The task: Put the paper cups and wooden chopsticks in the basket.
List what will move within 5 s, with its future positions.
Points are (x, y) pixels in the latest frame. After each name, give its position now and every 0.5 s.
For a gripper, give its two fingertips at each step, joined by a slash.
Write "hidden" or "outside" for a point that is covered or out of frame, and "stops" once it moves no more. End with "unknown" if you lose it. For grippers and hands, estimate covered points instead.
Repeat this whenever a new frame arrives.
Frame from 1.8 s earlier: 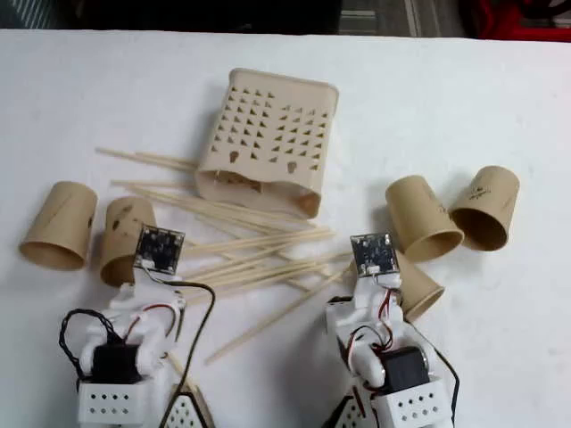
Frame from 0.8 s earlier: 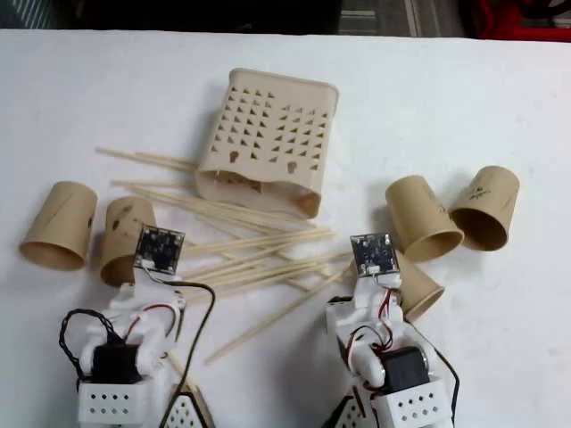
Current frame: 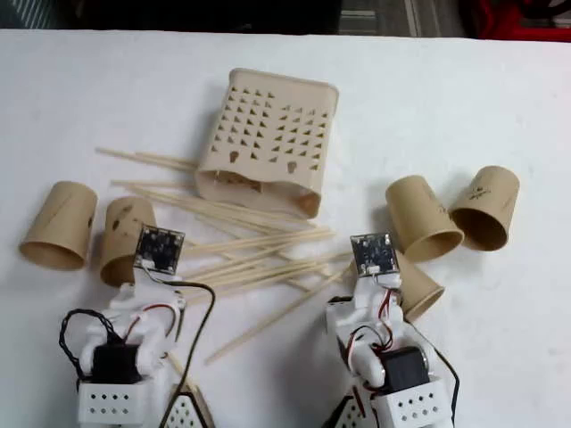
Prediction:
beige plastic basket: (268, 144) (268, 144) (268, 144) (268, 144) (266, 136) (261, 132) (270, 147) (275, 169) (288, 141) (294, 127) (295, 125)
right gripper: (359, 278)/(368, 276) (342, 255)/(379, 238) (322, 225)/(372, 202) (302, 198)/(345, 179) (303, 179)/(327, 169) (312, 155)/(325, 152) (330, 144)/(343, 143) (341, 160)/(352, 160) (353, 128)/(364, 128) (355, 107)/(372, 108) (364, 112)/(399, 111)

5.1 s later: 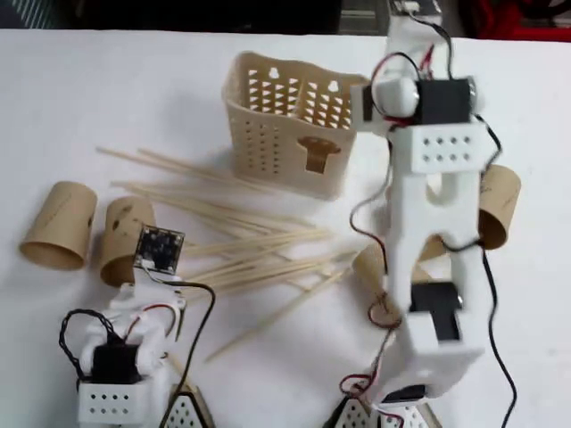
brown paper cup: (423, 218) (423, 218) (423, 218) (423, 215) (411, 185) (389, 138) (368, 92) (336, 100) (344, 95) (338, 95) (345, 76)
right gripper: (366, 114)/(406, 112) (418, 185)/(459, 191) (404, 213)/(442, 221) (407, 224)/(429, 229) (401, 191)/(413, 193) (380, 137)/(391, 136) (359, 84)/(369, 79) (327, 100)/(337, 94) (329, 80)/(340, 75) (323, 84)/(334, 78) (326, 84)/(336, 77)

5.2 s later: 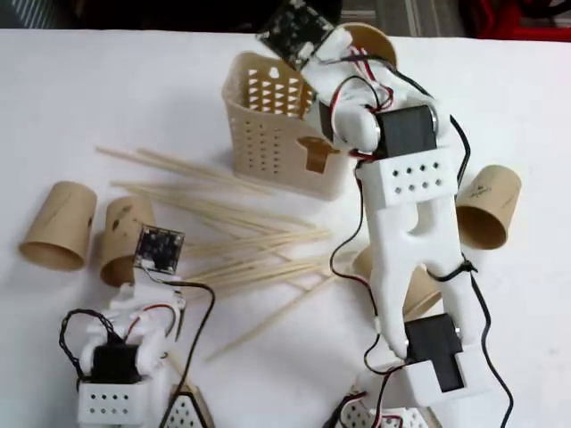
brown paper cup: (347, 69) (330, 106) (327, 111) stops
brown paper cup: (486, 208) (486, 208) (486, 208) (486, 208) (486, 208) (486, 208) (488, 207) (480, 191) (474, 188) (470, 194) (468, 197)
left gripper: (152, 282)/(161, 284) (152, 282)/(161, 284) (152, 282)/(161, 284) (152, 282)/(161, 284) (152, 282)/(161, 284) (152, 282)/(161, 284) (152, 282)/(161, 284) (130, 251)/(148, 262) (86, 244)/(134, 271) (96, 244)/(136, 273) (101, 247)/(132, 269)
right gripper: (327, 84)/(336, 76) (319, 109)/(332, 98) (359, 122)/(384, 109) (427, 171)/(459, 173) (429, 213)/(467, 216) (431, 217)/(473, 219) (448, 209)/(478, 217) (460, 196)/(477, 201) (464, 195)/(475, 198) (461, 200)/(472, 202) (460, 202)/(471, 204)

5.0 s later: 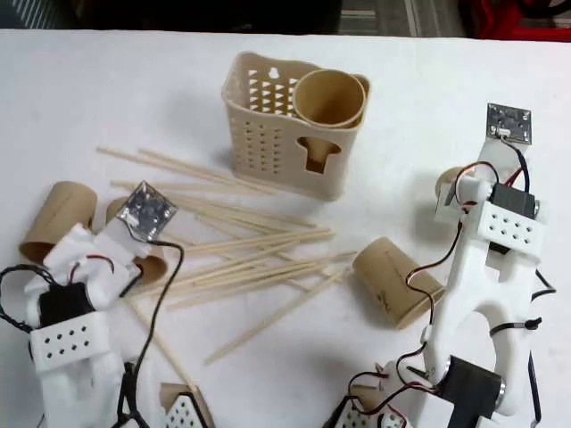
brown paper cup: (468, 197) (468, 197) (466, 201) (465, 204) (465, 205) (465, 206) (465, 206) (479, 193) (465, 156) (452, 119) (424, 83)
brown paper cup: (136, 241) (148, 238) (187, 207) (237, 174) (288, 142) (331, 113) (343, 94) (329, 94) (329, 98) (329, 102) (328, 104)
left gripper: (101, 247)/(132, 269) (118, 240)/(132, 250) (153, 209)/(162, 215) (203, 175)/(212, 182) (256, 142)/(265, 149) (302, 108)/(311, 115) (318, 67)/(327, 74) (303, 77)/(312, 84) (290, 76)/(306, 86) (276, 76)/(301, 87) (243, 77)/(274, 89)
right gripper: (460, 202)/(471, 204) (460, 202)/(471, 204) (459, 205)/(470, 208) (458, 208)/(468, 210) (457, 210)/(467, 212) (456, 211)/(467, 214) (456, 211)/(467, 214) (469, 194)/(480, 198) (442, 158)/(454, 160) (414, 122)/(427, 122) (380, 85)/(393, 82)

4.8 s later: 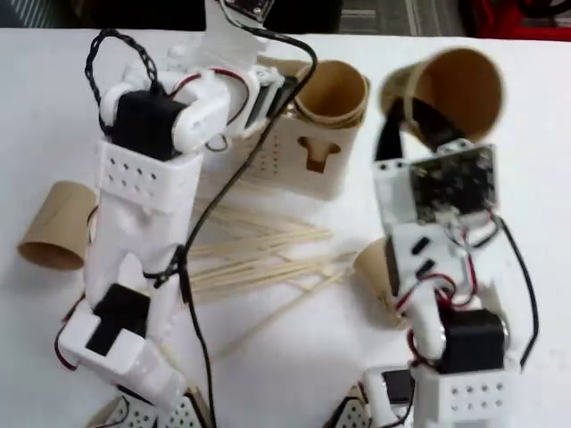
brown paper cup: (443, 96) (396, 62) (366, 60) (347, 79) (329, 98) stops
brown paper cup: (398, 282) (398, 282) (398, 282) (398, 282) (398, 282) (398, 282) (398, 282) (394, 282) (389, 281) (385, 282) (384, 286)
wooden chopstick: (275, 317) (275, 317) (275, 317) (275, 317) (275, 317) (275, 317) (275, 317) (275, 317) (269, 321) (265, 324) (264, 324)
left gripper: (268, 76)/(297, 88) (207, 79)/(240, 91) (156, 84)/(193, 93) (112, 89)/(151, 95) (67, 95)/(109, 96) (71, 133)/(116, 136) (74, 172)/(122, 175) (67, 192)/(120, 196) (39, 212)/(83, 230) (24, 227)/(61, 251) (27, 232)/(61, 256)
right gripper: (398, 101)/(411, 99) (353, 61)/(365, 56) (348, 69)/(365, 61) (371, 109)/(394, 97) (394, 150)/(424, 134) (401, 213)/(426, 191) (408, 276)/(429, 247) (406, 299)/(421, 271) (403, 284)/(413, 268) (400, 277)/(408, 268) (400, 279)/(408, 270)

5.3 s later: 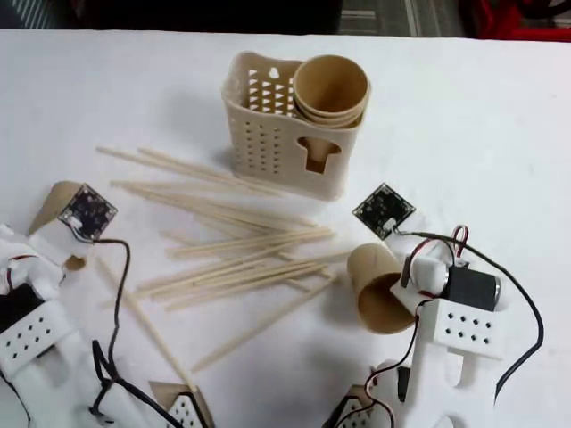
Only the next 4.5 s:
brown paper cup: (383, 288) (383, 288) (384, 290) (385, 255) (387, 219) (374, 168) (353, 107) (336, 79) (330, 93) (330, 93)
brown paper cup: (61, 226) (64, 226) (82, 222) (89, 220) (97, 218) (107, 221) (119, 227) (133, 205) (166, 142) (202, 105)
wooden chopstick: (147, 325) (147, 325) (149, 325) (154, 322) (159, 320) stops
left gripper: (29, 235)/(61, 259) (46, 235)/(71, 257) (71, 237)/(82, 245) (73, 228)/(84, 234) (75, 218)/(86, 223) (83, 218)/(94, 222) (95, 224)/(106, 228) (105, 208)/(116, 213) (125, 152)/(136, 157) (150, 111)/(161, 116)
right gripper: (400, 281)/(408, 272) (400, 281)/(408, 272) (401, 283)/(409, 274) (407, 246)/(417, 239) (414, 209)/(425, 205) (404, 163)/(416, 161) (384, 111)/(395, 110) (373, 87)/(392, 87) (395, 116)/(425, 117) (423, 144)/(453, 148)

